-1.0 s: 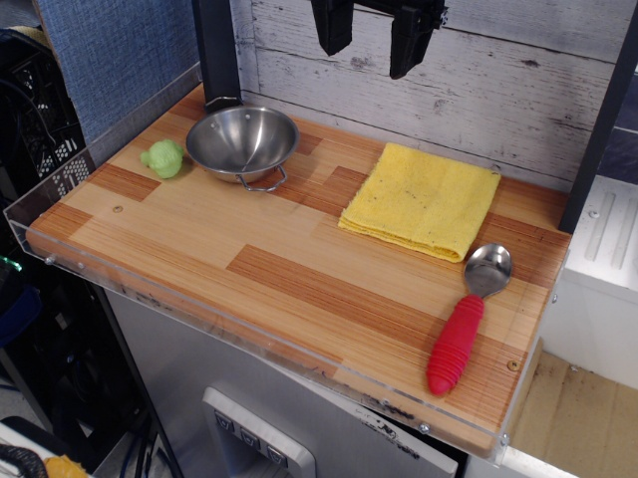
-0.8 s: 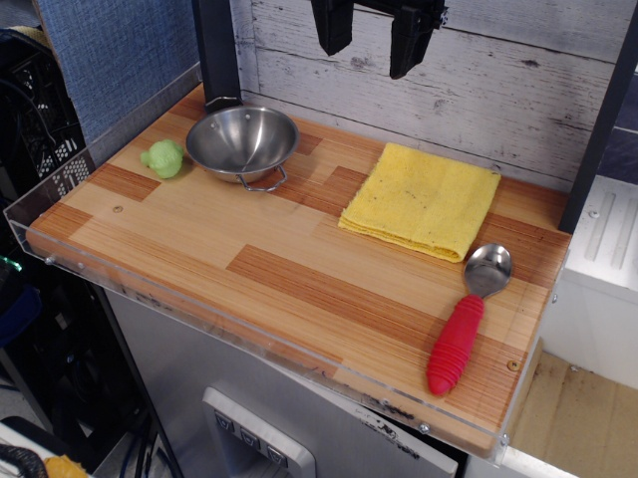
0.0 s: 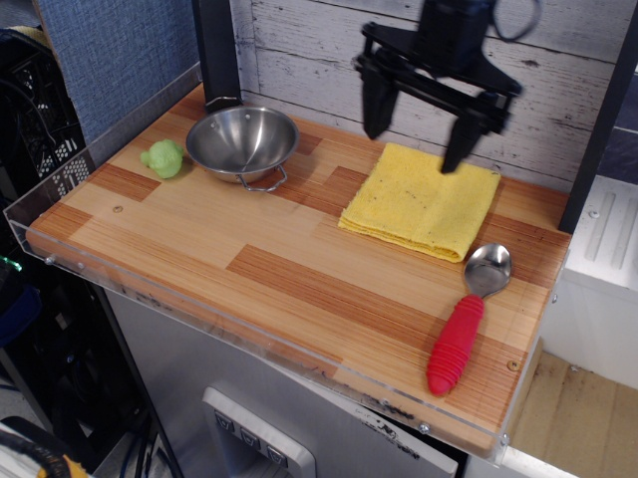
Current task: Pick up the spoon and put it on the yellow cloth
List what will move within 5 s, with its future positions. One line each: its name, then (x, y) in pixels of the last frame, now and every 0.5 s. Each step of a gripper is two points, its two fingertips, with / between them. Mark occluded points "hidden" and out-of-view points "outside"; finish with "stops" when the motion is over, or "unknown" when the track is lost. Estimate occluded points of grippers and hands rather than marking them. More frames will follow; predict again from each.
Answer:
spoon with red handle: (468, 318) (468, 318) (468, 318) (471, 320) (470, 266) (463, 129) (445, 129) (423, 164) (412, 194) (412, 197) (413, 200)
black robot gripper: (373, 137)/(447, 172) (399, 256)/(483, 285) (401, 314)/(480, 349) (419, 340)/(486, 373) (428, 299)/(484, 328) (423, 159)/(471, 177) (406, 159)/(449, 174) (387, 194)/(424, 209) (376, 222)/(410, 237) (336, 140)/(387, 161) (296, 58)/(364, 86)

